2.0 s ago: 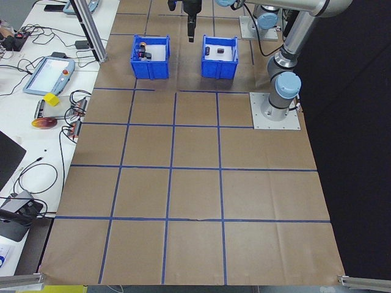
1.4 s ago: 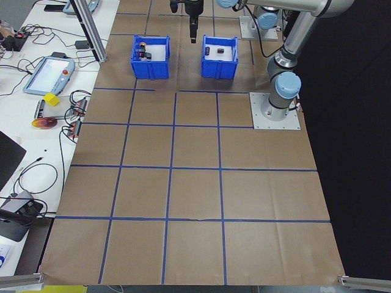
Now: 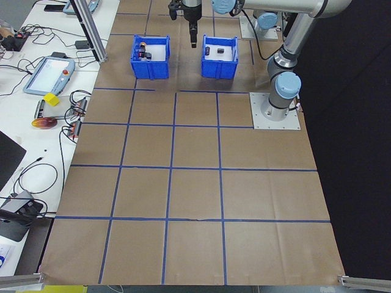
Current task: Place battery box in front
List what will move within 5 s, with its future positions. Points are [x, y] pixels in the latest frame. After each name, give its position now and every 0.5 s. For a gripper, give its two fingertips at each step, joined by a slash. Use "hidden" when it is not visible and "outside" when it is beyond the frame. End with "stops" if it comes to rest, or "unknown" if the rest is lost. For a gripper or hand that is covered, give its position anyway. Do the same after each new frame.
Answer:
blue bin with black batteries: [219, 57] [219, 57] [219, 57] [219, 57] [219, 57] [219, 57] [219, 57] [218, 57] [215, 54] [212, 52] [207, 51]
blue bin with colored push buttons: [150, 57] [150, 57] [150, 57] [150, 57] [150, 57] [150, 57] [150, 57] [149, 55] [147, 45] [144, 34] [141, 23]
left gripper: outside outside outside [163, 15]/[178, 18] [162, 28]/[179, 28] [161, 37]/[178, 38] [160, 47]/[177, 47] [160, 51]/[175, 51] [159, 41]/[169, 41] [157, 30]/[164, 30] [157, 18]/[160, 19]
right gripper: [194, 42]/[194, 48] [198, 43]/[205, 48] [202, 43]/[216, 48] [212, 43]/[230, 46] [225, 43]/[243, 45] [231, 46]/[248, 47] [230, 50]/[247, 51] [227, 52]/[242, 54] [226, 50]/[236, 51] [224, 48]/[230, 49] [220, 48]/[223, 48]

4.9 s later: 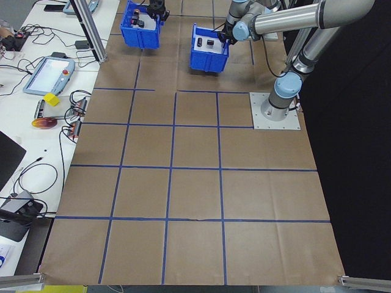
blue bin with black batteries: [210, 49] [194, 59] [175, 59] [158, 58] [155, 57] [151, 55] stops
blue bin with colored push buttons: [141, 26] [143, 9] [151, 4] [160, 0] [166, 0] [173, 0] [178, 1] [185, 7] [195, 18] [200, 28] [204, 37]
left gripper: [156, 21]/[160, 22] [157, 3]/[161, 4] outside outside outside outside outside outside [208, 12]/[211, 13] [214, 23]/[217, 24] [218, 32]/[221, 32]
right gripper: [222, 46]/[225, 47] [208, 53]/[211, 54] [189, 53]/[192, 54] [172, 52]/[175, 52] [168, 50]/[173, 51] [164, 49]/[171, 50] [163, 43]/[174, 47] [170, 39]/[179, 45] [181, 40]/[184, 46] [191, 47]/[191, 53] [200, 49]/[200, 55]

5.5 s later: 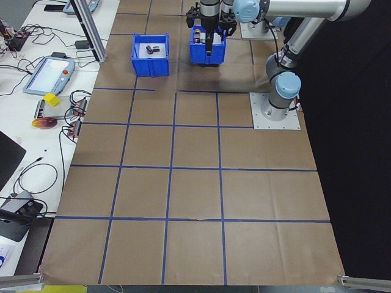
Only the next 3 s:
left gripper: [222, 40]/[225, 40] [222, 42]/[226, 42] [220, 40]/[227, 41] [214, 32]/[229, 34] outside outside outside
right gripper: [209, 49]/[209, 56] [211, 46]/[211, 52] [212, 42]/[212, 49] stops

